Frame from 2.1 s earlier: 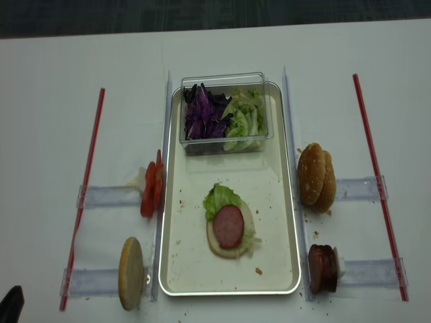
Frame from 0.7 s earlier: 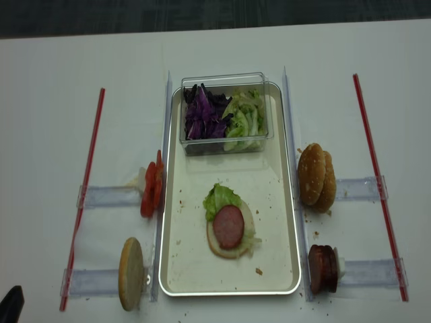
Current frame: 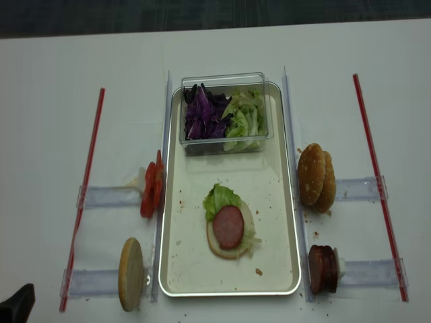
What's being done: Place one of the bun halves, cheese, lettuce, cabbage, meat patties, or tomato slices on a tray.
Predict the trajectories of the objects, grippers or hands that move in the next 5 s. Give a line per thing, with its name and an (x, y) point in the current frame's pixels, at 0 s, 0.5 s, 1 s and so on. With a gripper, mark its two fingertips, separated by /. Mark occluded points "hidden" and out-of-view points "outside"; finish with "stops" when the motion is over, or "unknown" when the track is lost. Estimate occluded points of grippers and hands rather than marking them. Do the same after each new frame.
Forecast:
black robot gripper: (0, 281)/(31, 285) (9, 277)/(44, 280) (15, 252)/(48, 251) (24, 226)/(55, 226) (36, 193)/(67, 193) (46, 156)/(77, 156) (59, 131)/(87, 130) (72, 108)/(99, 107) (93, 103)/(119, 104) (113, 99)/(139, 101) (136, 96)/(161, 98)

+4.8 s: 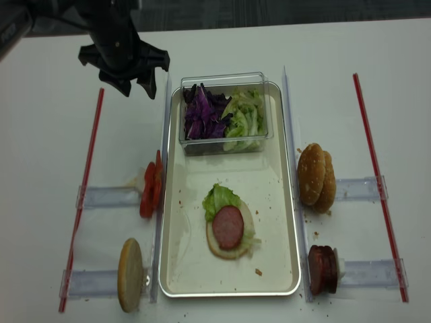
purple cabbage strip: (203, 108) (203, 108) (203, 108) (203, 108) (203, 108) (203, 108) (203, 108) (203, 111) (203, 111) (201, 110) (196, 116)
black robot gripper: (127, 96)/(153, 99) (151, 95)/(177, 97) (160, 93)/(187, 97) (166, 89)/(191, 92) (186, 101)/(207, 101) (190, 107)/(213, 105) (193, 112)/(215, 111) (197, 117)/(212, 115) (200, 117)/(206, 117) (199, 113)/(205, 113) (193, 119)/(199, 119)

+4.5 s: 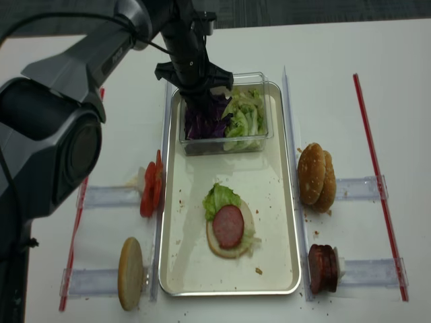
purple cabbage strip: (201, 110) (196, 117) (190, 124) (182, 143) (181, 176) (196, 198) (212, 207) (223, 210) (225, 218) (226, 219) (226, 223)
black robot gripper: (199, 113)/(205, 113) (193, 119)/(199, 119) (188, 126)/(193, 126) (180, 143)/(186, 144) (180, 176)/(185, 177) (194, 198)/(199, 200) (210, 206)/(215, 209) (220, 210)/(226, 213) (222, 217)/(228, 219) (223, 217)/(229, 220) (223, 220)/(230, 223)

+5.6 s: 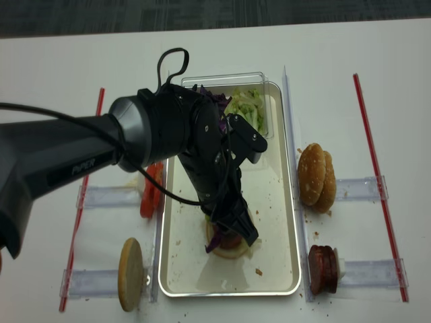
black robot gripper: (218, 219)/(236, 229) (215, 208)/(238, 221) (214, 188)/(237, 205) (205, 167)/(228, 186) (173, 144)/(196, 157) (137, 125)/(161, 132) (91, 117)/(116, 120) (66, 130)/(91, 131) (59, 163)/(86, 163) (50, 200)/(79, 201) (41, 241)/(72, 244)

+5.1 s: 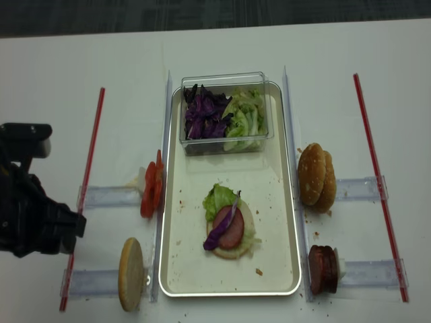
black robot gripper: (38, 251)/(71, 254) (13, 279)/(46, 281) (7, 294)/(43, 294) (15, 281)/(53, 285) (6, 279)/(45, 285) (0, 278)/(37, 284) (0, 280)/(32, 285) (0, 281)/(27, 287) stops

